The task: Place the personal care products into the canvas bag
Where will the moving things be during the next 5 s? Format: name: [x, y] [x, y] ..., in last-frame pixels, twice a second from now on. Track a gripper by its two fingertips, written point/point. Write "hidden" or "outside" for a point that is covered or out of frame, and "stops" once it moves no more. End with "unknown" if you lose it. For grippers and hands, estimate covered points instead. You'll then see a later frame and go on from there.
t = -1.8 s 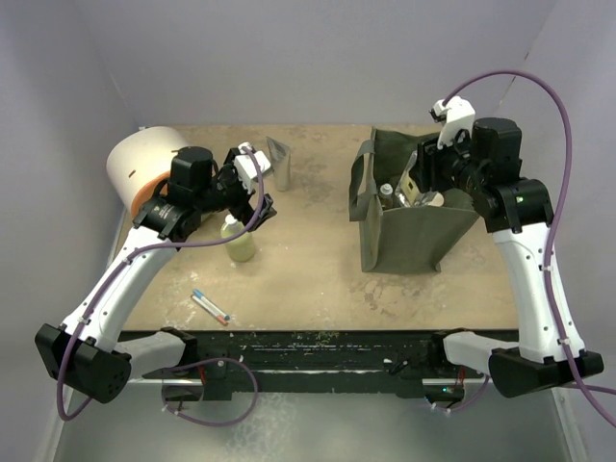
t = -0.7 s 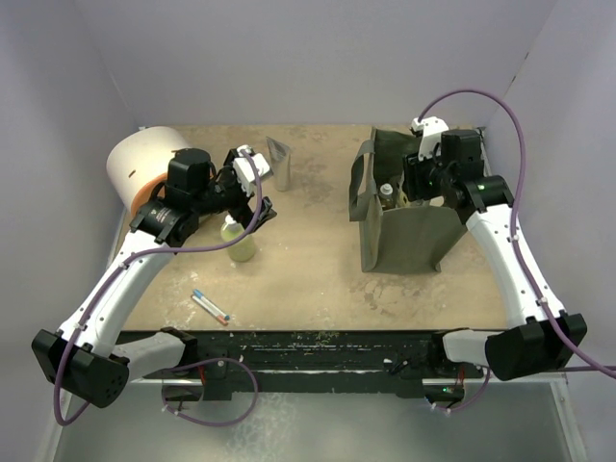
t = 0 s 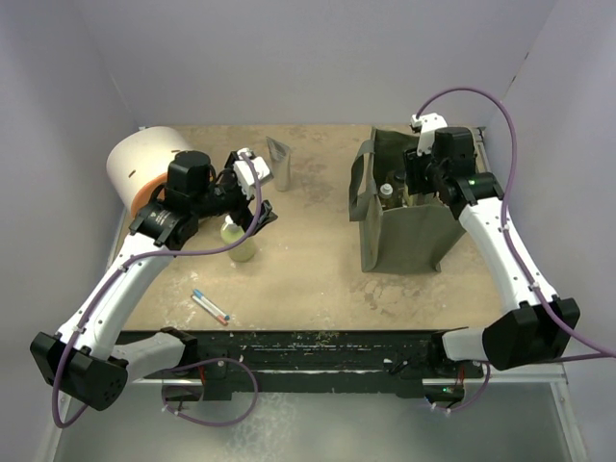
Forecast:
robot's left gripper: [259, 183]/[277, 215] [259, 184]/[277, 216] [260, 187]/[278, 219] [261, 189]/[278, 222] [261, 188]/[278, 222] [260, 188]/[277, 222] [259, 188]/[276, 223] [258, 191]/[275, 226] [255, 193]/[272, 228] [254, 192]/[271, 227] [249, 191]/[269, 225]
robot's right gripper: [410, 179]/[427, 174] [410, 181]/[428, 176] [403, 190]/[419, 186] [399, 200]/[415, 195] [399, 205]/[415, 201] [399, 206]/[414, 201] [398, 205]/[414, 201] [401, 197]/[421, 191] [400, 190]/[424, 182] [401, 176]/[431, 167] [406, 158]/[439, 149]

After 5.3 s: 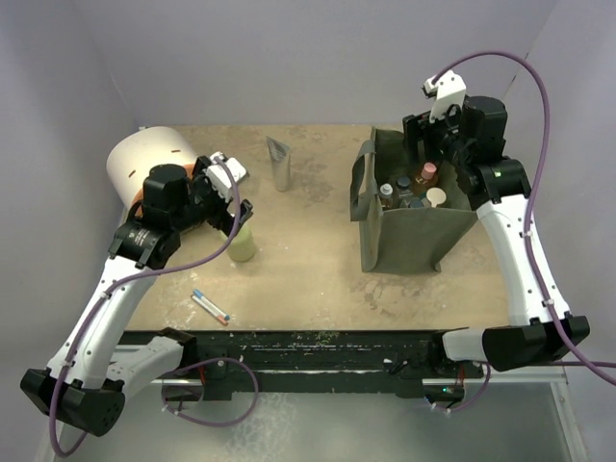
pale green pump bottle: [239, 242] [239, 242] [248, 246] [286, 263] [287, 264] stops
robot's left gripper: [226, 184]/[252, 212] [228, 212]/[248, 230] [246, 225]/[252, 232] [292, 248]/[294, 257] [288, 222]/[296, 257] [205, 173]/[236, 197] [186, 164]/[222, 184] [182, 164]/[219, 183] [184, 166]/[220, 185] [184, 167]/[221, 187] [187, 170]/[222, 190]
robot's right gripper: [404, 141]/[437, 127] [389, 146]/[419, 128] [390, 150]/[420, 131] [376, 164]/[401, 138] [362, 177]/[381, 146] [322, 205]/[329, 168] [292, 253]/[289, 222] [286, 262]/[282, 239] [285, 260]/[282, 242] [283, 259]/[281, 248] [286, 262]/[284, 252]

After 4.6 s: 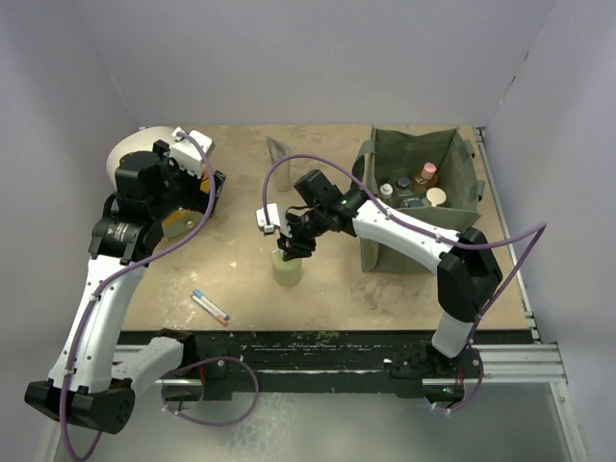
pale green pump bottle: [287, 264] [291, 269] [306, 268] [321, 243] [353, 210] [394, 175] [436, 185] [436, 188] [436, 188] [437, 189] [433, 196]
robot's left gripper: [185, 167]/[221, 187] [187, 170]/[222, 190] [187, 170]/[222, 190] [199, 174]/[230, 197] [213, 175]/[241, 201] [243, 184]/[264, 213] [278, 176]/[292, 211] [344, 186]/[346, 227] [400, 205]/[395, 242] [408, 220]/[405, 237] [406, 227]/[406, 230]
robot's right gripper: [283, 260]/[281, 249] [287, 263]/[285, 252] [301, 259]/[299, 248] [316, 241]/[315, 228] [352, 197]/[355, 182] [400, 164]/[409, 151] [441, 169]/[453, 160] [441, 172]/[453, 163] [438, 172]/[449, 165] [434, 173]/[445, 166] [425, 184]/[433, 176]

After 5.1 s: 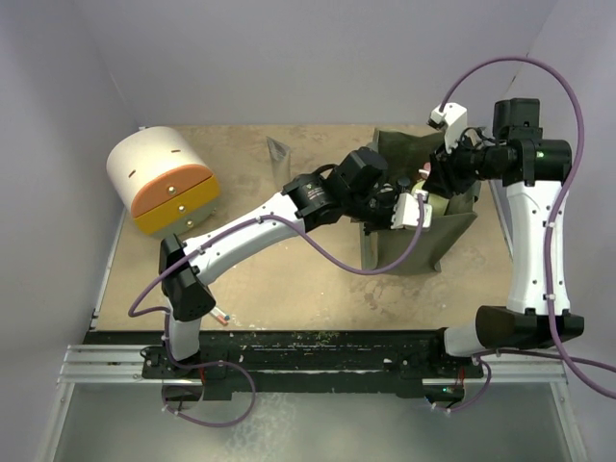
robot's right gripper: [424, 186]/[432, 178] [420, 206]/[426, 198] [418, 217]/[423, 209] [417, 229]/[421, 220] [421, 234]/[423, 225] [421, 240]/[424, 230] [420, 241]/[423, 232] [421, 239]/[424, 230] [422, 238]/[425, 229] [424, 240]/[427, 230] [424, 240]/[429, 223]

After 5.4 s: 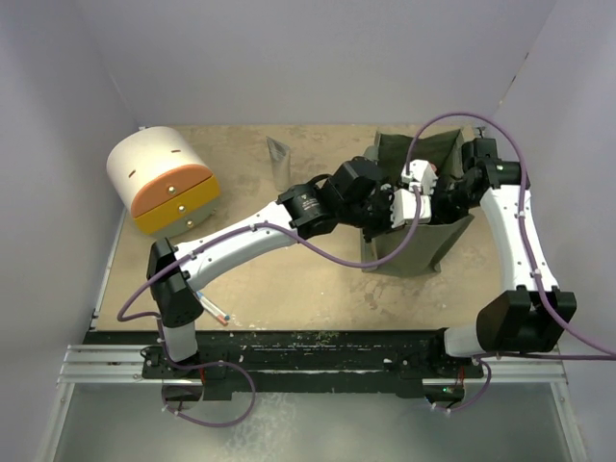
robot's left gripper: [403, 230]/[403, 230] [402, 221]/[401, 245] [377, 176]/[380, 220] [272, 112]/[304, 139] [187, 106]/[228, 119] [207, 122]/[242, 138] [251, 137]/[279, 142] [270, 143]/[291, 142] [277, 144]/[291, 146] [271, 132]/[293, 136] [267, 129]/[291, 133]
robot's right gripper: [420, 231]/[427, 214] [425, 192]/[438, 173] [433, 175]/[453, 156] [425, 159]/[448, 138] [342, 138]/[358, 115] [307, 145]/[323, 126] [330, 153]/[347, 131] [337, 167]/[354, 144] [337, 171]/[353, 148] [335, 172]/[352, 149] [320, 165]/[335, 143]

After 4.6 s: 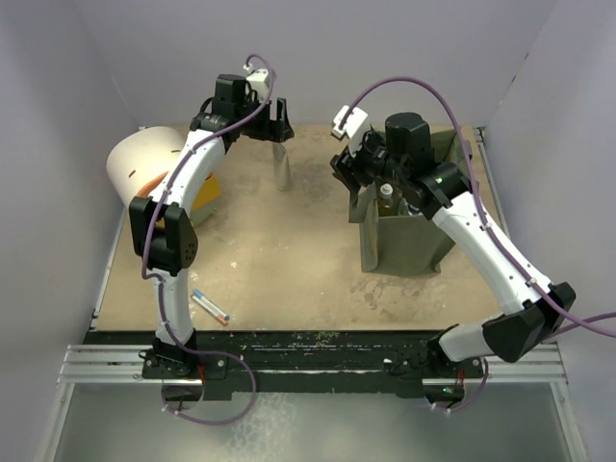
silver squeeze tube: [281, 163] [282, 162] [283, 162] [284, 162] [284, 161] [284, 161] [284, 161] [284, 163] [298, 150] [317, 129] [382, 132]
robot's left gripper: [270, 130]/[293, 134] [268, 129]/[292, 133] [278, 143]/[297, 144] [274, 142]/[295, 143] [229, 111]/[256, 112] [199, 109]/[233, 112] [185, 115]/[222, 121] [184, 124]/[221, 134] [191, 128]/[227, 142] [214, 136]/[244, 157] [265, 154]/[285, 184]
robot's right gripper: [334, 172]/[350, 150] [317, 165]/[331, 144] [315, 170]/[329, 149] [302, 168]/[316, 149] [284, 157]/[300, 141] [270, 152]/[285, 139] [273, 154]/[281, 148] [278, 152]/[280, 151] [283, 118]/[285, 116] [315, 111]/[317, 108] [399, 106]/[402, 104]

